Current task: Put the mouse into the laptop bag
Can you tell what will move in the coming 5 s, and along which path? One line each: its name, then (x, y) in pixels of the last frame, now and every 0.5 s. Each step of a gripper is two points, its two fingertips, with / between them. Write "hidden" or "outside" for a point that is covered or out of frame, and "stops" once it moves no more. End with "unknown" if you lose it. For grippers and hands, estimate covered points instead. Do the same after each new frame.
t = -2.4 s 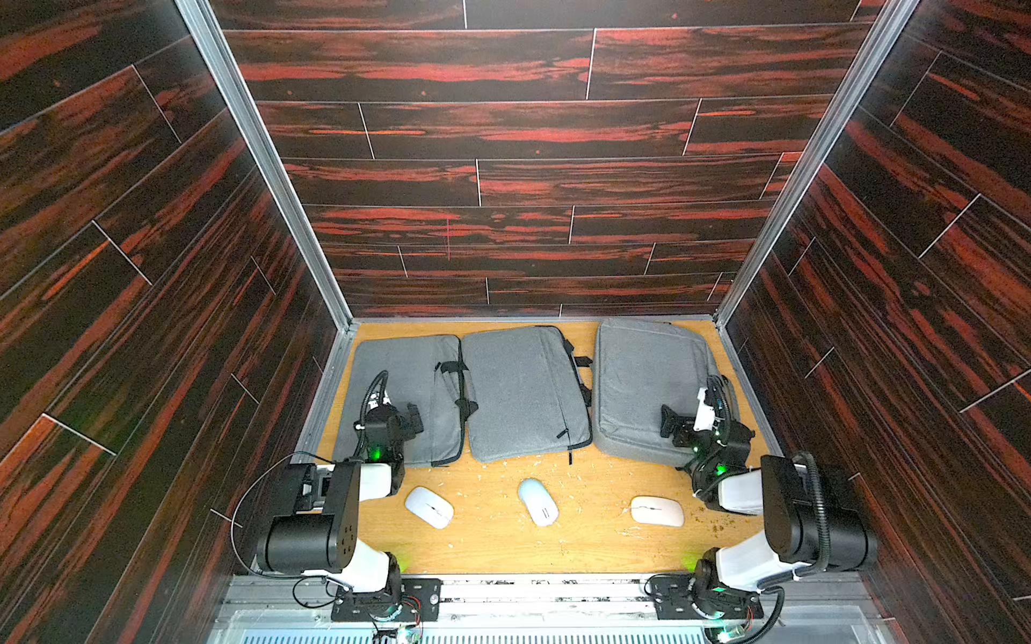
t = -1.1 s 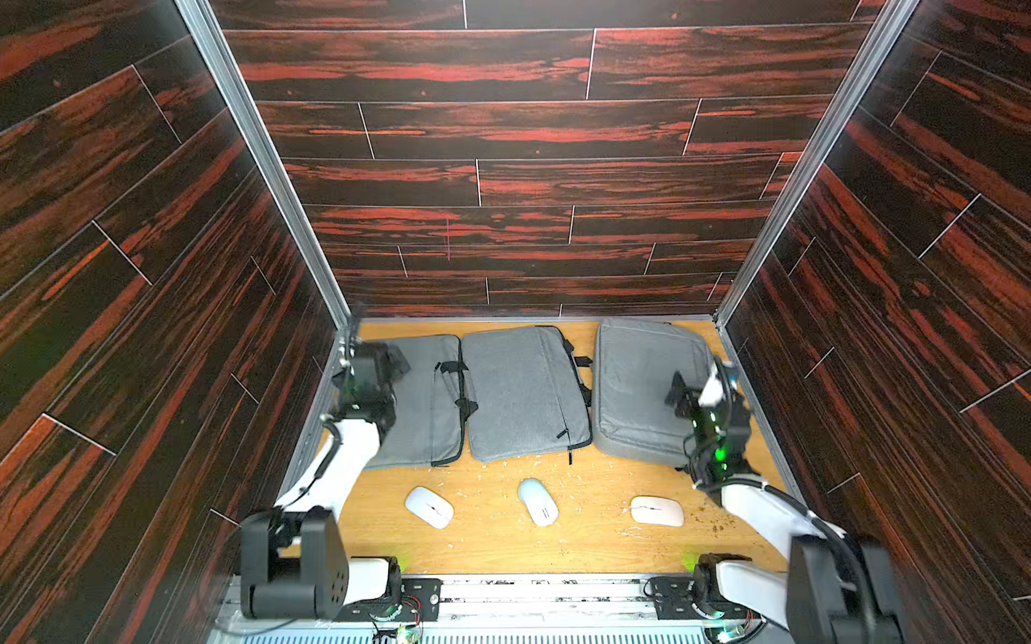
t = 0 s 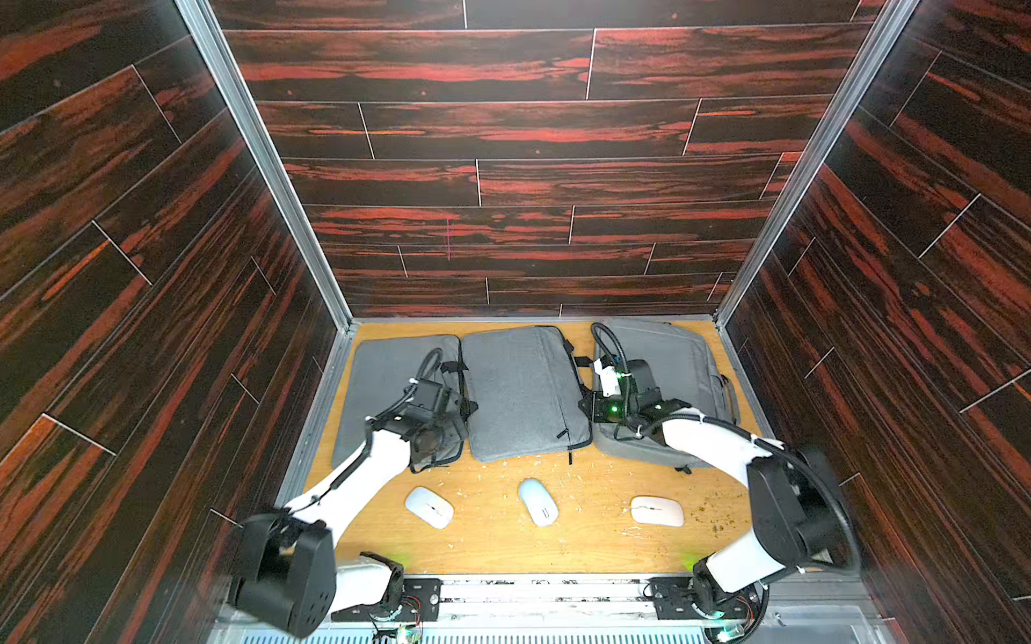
gray laptop sleeve with black trim: (524, 391) (524, 391) (524, 391) (521, 385) (519, 378) (516, 370) (446, 369) (418, 385) (428, 396) (437, 395) (441, 396)
robot's left gripper: (426, 446)/(459, 429) (448, 455)/(482, 442) (459, 440)/(491, 429) (471, 448)/(503, 436) (486, 436)/(488, 435) (471, 404)/(474, 404) (378, 402)/(382, 401) (360, 441)/(364, 439) (371, 442)/(375, 440) (385, 438)/(387, 436) (358, 435)/(388, 411)
robot's right gripper: (579, 404)/(584, 405) (567, 370)/(582, 370) (564, 363)/(582, 364) (558, 366)/(576, 369) (566, 365)/(567, 365) (566, 358)/(567, 358) (497, 338)/(498, 338) (471, 367)/(472, 367) (476, 366)/(476, 365) (493, 368)/(494, 368) (506, 372)/(524, 370)

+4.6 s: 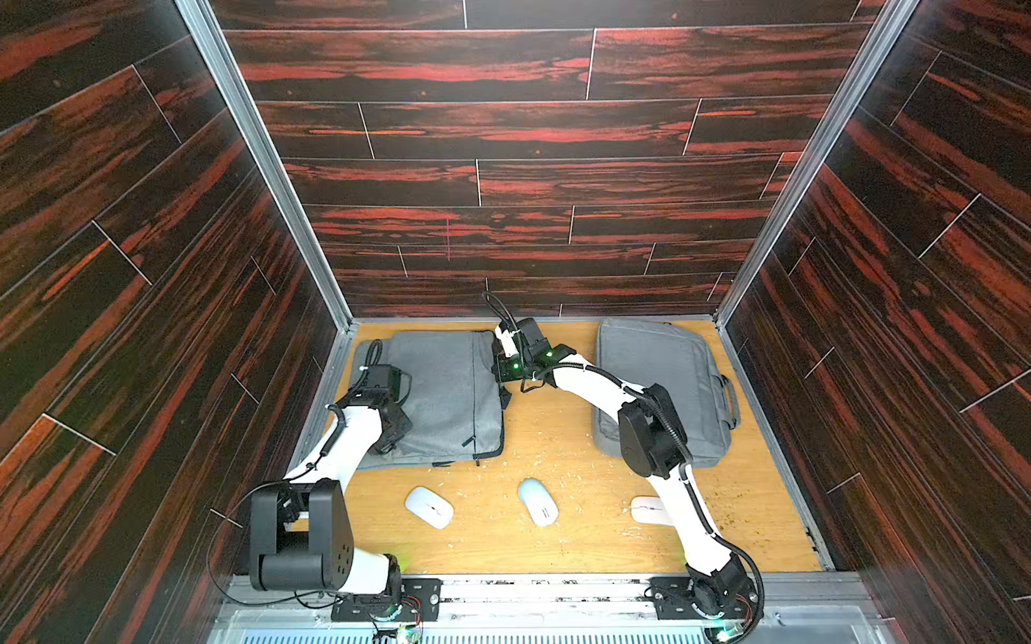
gray laptop bag with gray handles: (659, 391) (659, 391) (659, 391) (643, 386) (623, 385) (619, 385) (620, 385) (620, 385) (610, 387) (603, 388) (599, 387)
robot's left gripper: (385, 439)/(389, 436) (355, 428)/(386, 402) (457, 392)/(488, 384) (479, 377)/(509, 375) (481, 389)/(515, 388) (519, 418)/(556, 423) (539, 423)/(576, 429) (550, 418)/(585, 425) (546, 406)/(548, 406) (511, 398)/(534, 398) (516, 427)/(548, 430)
robot's right gripper: (494, 368)/(495, 368) (519, 367)/(538, 366) (649, 390)/(663, 395) (608, 386)/(608, 386) (568, 371)/(570, 371) (621, 442)/(626, 443) (637, 439)/(654, 445) (629, 438)/(648, 445) (658, 415)/(680, 425) (674, 393)/(695, 405) (673, 388)/(689, 399)

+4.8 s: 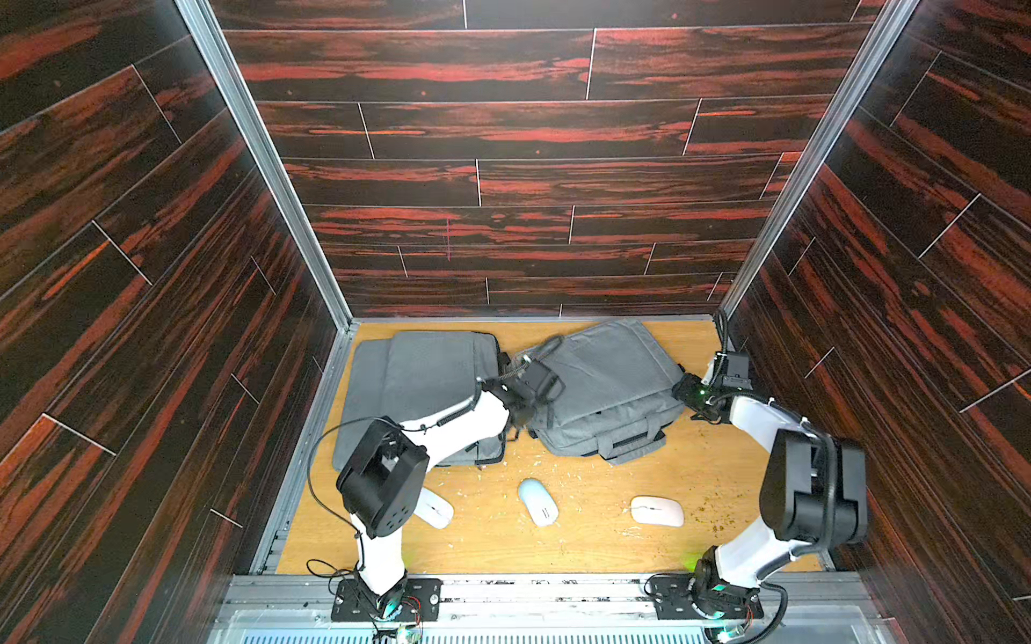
robot's left gripper: (515, 413)/(545, 415) (527, 419)/(558, 422) (525, 401)/(554, 402) (527, 390)/(556, 394) (521, 394)/(552, 398) (518, 413)/(547, 413) (542, 391)/(569, 392) (550, 376)/(578, 377) (547, 398)/(579, 405) (580, 460)/(610, 471) (598, 466)/(617, 473)
robot's right gripper: (674, 388)/(693, 400) (675, 397)/(675, 397) (658, 437)/(658, 437) (635, 437)/(654, 445) (675, 423)/(698, 436) (675, 401)/(691, 412) (679, 428)/(679, 428) (649, 445)/(657, 449) (654, 438)/(656, 439) (641, 464)/(658, 472) (642, 462)/(642, 462)

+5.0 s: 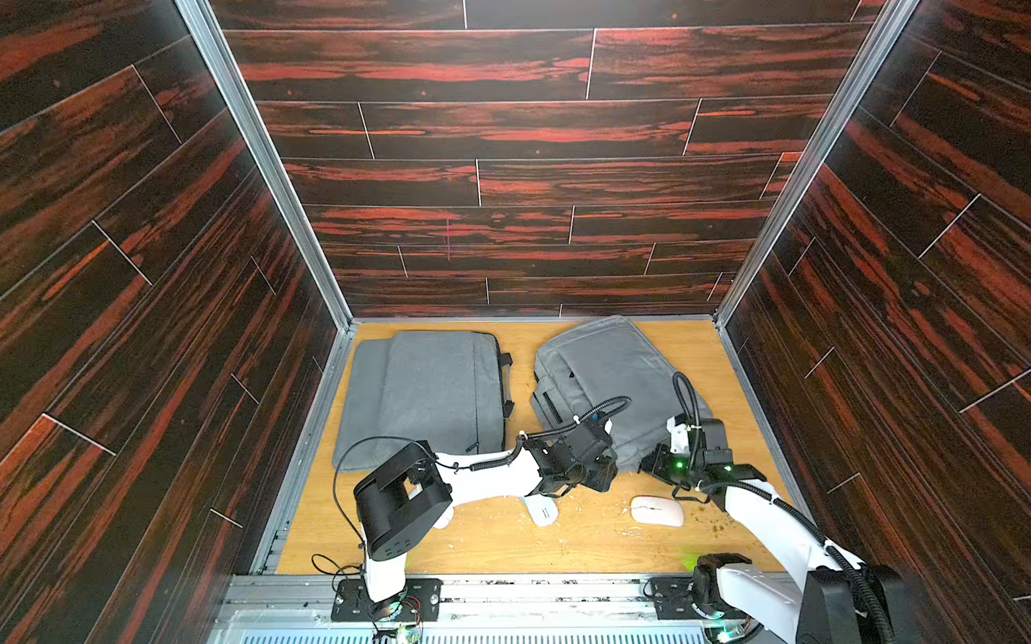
robot's left gripper: (598, 466)/(617, 473) (610, 477)/(636, 488) (625, 463)/(645, 473) (628, 457)/(636, 460) (636, 455)/(637, 455) (597, 464)/(598, 465) (596, 463)/(597, 464) (597, 464)/(598, 464) (593, 468)/(594, 469) (577, 463)/(579, 463) (625, 466)/(646, 474)
robot's right gripper: (642, 462)/(642, 462) (640, 454)/(640, 454) (639, 455)/(639, 455) (640, 452)/(640, 452) (642, 451)/(642, 451) (655, 442)/(655, 442) (627, 456)/(643, 466) (604, 459)/(613, 463) (624, 455)/(624, 455) (655, 451)/(655, 451) (650, 454)/(650, 455)

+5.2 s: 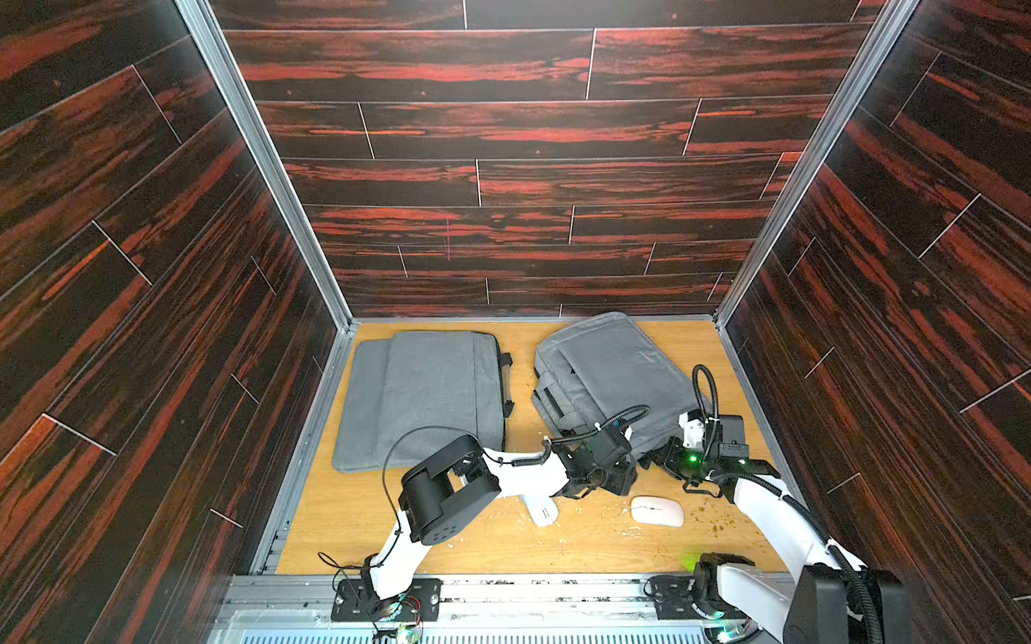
robot's left gripper: (616, 469)/(637, 477) (617, 463)/(637, 471) (620, 462)/(622, 463) (607, 464)/(609, 465) (589, 465)/(590, 465) (580, 453)/(582, 453) (574, 450)/(576, 450) (573, 445)/(575, 445) (572, 444)/(573, 444) (563, 442)/(564, 442) (532, 406)/(533, 406)
robot's right gripper: (649, 455)/(649, 455) (650, 455)/(650, 455) (648, 454)/(648, 454) (649, 456)/(649, 456) (669, 451)/(669, 451) (685, 441)/(685, 442) (656, 440)/(671, 447) (601, 445)/(618, 442) (589, 447)/(600, 444) (626, 445)/(626, 445) (637, 440)/(637, 440)

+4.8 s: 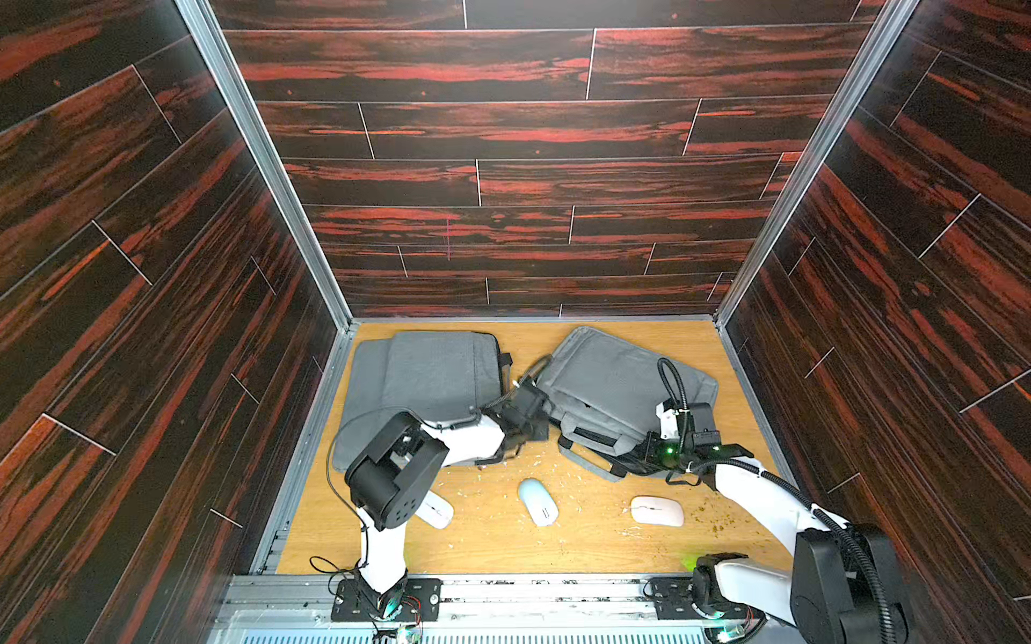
light blue mouse: (538, 502) (538, 502) (538, 502) (539, 502) (541, 502) (545, 503) (559, 502) (578, 498) hidden hidden hidden
robot's left gripper: (536, 423)/(538, 423) (522, 399)/(532, 398) (507, 413)/(534, 411) (508, 476)/(538, 476) (521, 496)/(555, 498) (537, 491)/(572, 495) (535, 496)/(569, 507) (543, 500)/(568, 512) (582, 441)/(608, 450) (609, 425)/(633, 431) (612, 418)/(650, 424)
robot's right gripper: (638, 449)/(638, 449) (635, 414)/(635, 414) (635, 395)/(635, 395) stops

